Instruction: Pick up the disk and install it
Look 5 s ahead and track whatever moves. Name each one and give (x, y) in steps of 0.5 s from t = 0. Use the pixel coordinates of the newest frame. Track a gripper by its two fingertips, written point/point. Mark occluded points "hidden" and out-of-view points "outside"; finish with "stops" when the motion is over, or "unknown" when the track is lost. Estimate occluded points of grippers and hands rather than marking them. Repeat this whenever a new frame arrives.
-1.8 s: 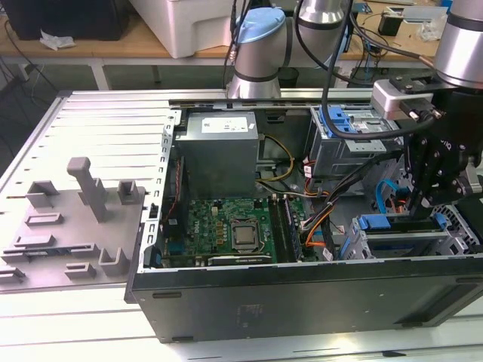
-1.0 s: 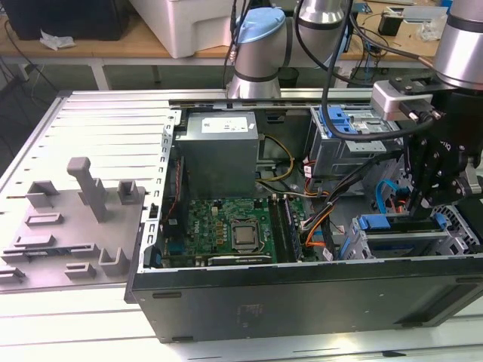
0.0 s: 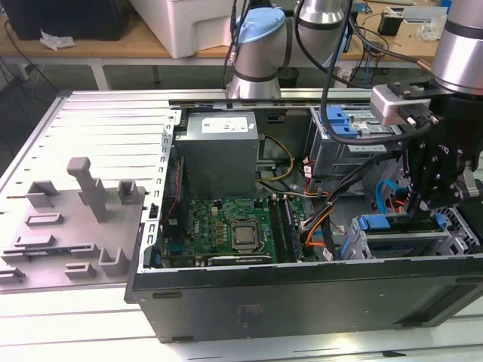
gripper: (416, 210)/(419, 214) (416, 211)/(419, 214) (416, 211)/(419, 214) (416, 210)/(419, 215) (414, 206)/(422, 218) (415, 204)/(423, 216) (417, 197)/(425, 208) (419, 186)/(427, 197) (419, 179)/(427, 189) stops

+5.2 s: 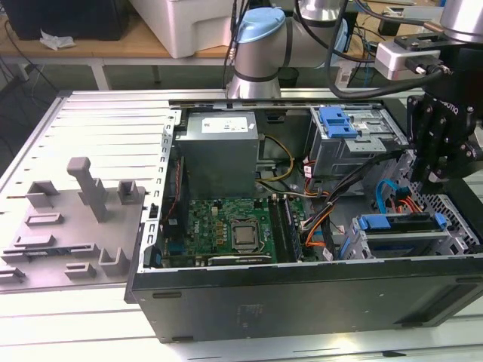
gripper: (419, 179)/(427, 189) (418, 179)/(426, 190) (409, 180)/(417, 191) (404, 182)/(412, 192) (404, 183)/(411, 193) (403, 184)/(411, 195) (403, 185)/(410, 196) (404, 188)/(408, 194) (405, 190)/(407, 193) stops

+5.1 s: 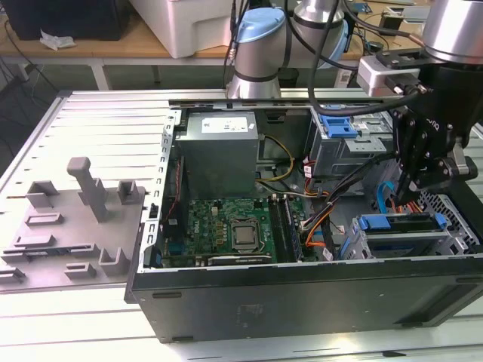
gripper: (406, 193)/(408, 196) (406, 193)/(408, 197) (407, 194)/(409, 197) (411, 195)/(413, 199) (412, 198)/(414, 202) (413, 200)/(415, 204) stops

